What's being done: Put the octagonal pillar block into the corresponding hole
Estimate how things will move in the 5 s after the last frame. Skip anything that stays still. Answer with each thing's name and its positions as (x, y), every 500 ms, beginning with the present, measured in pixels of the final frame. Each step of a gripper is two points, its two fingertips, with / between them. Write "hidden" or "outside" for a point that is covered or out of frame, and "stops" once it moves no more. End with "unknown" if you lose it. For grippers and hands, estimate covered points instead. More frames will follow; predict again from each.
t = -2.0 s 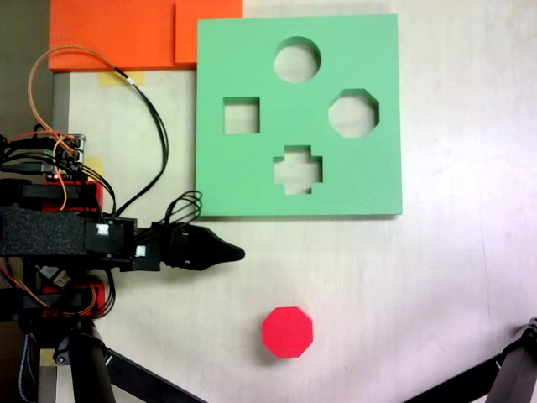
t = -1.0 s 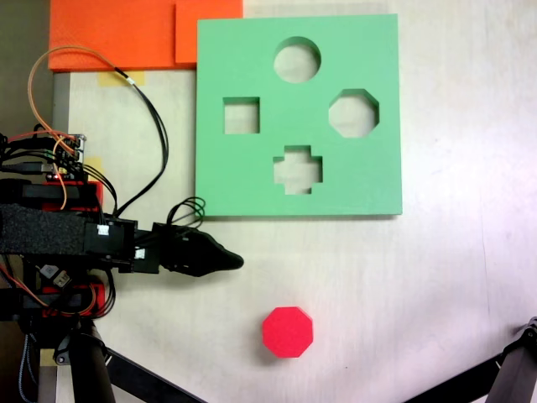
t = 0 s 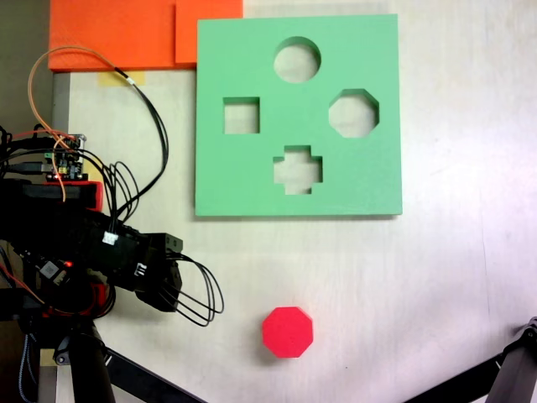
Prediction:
red octagonal pillar block: (288, 332) (288, 332) (288, 332) (288, 332) (288, 330) (285, 323) (271, 294) (298, 210) (330, 156) (337, 126) (345, 116)
black robot gripper: (175, 268)/(169, 309) (225, 290)/(216, 355) (269, 302)/(259, 369) (288, 308)/(281, 374) (291, 307)/(285, 366) (288, 299)/(280, 348) (276, 268)/(263, 318) (303, 183)/(284, 232) (332, 128)/(312, 175) (336, 102)/(317, 150) (342, 93)/(324, 143)

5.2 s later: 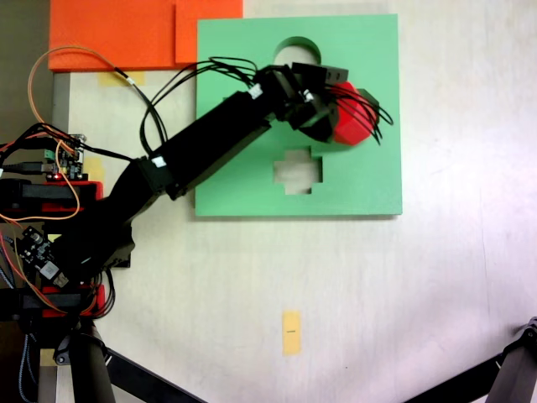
black robot gripper: (345, 90)/(327, 140) (349, 83)/(335, 135) (346, 80)/(333, 132) (345, 81)/(333, 133) (346, 82)/(336, 134) (351, 84)/(348, 139) (343, 83)/(341, 157) (322, 104)/(324, 191) (265, 219)/(285, 268) (255, 269)/(259, 271) (241, 259)/(243, 261)

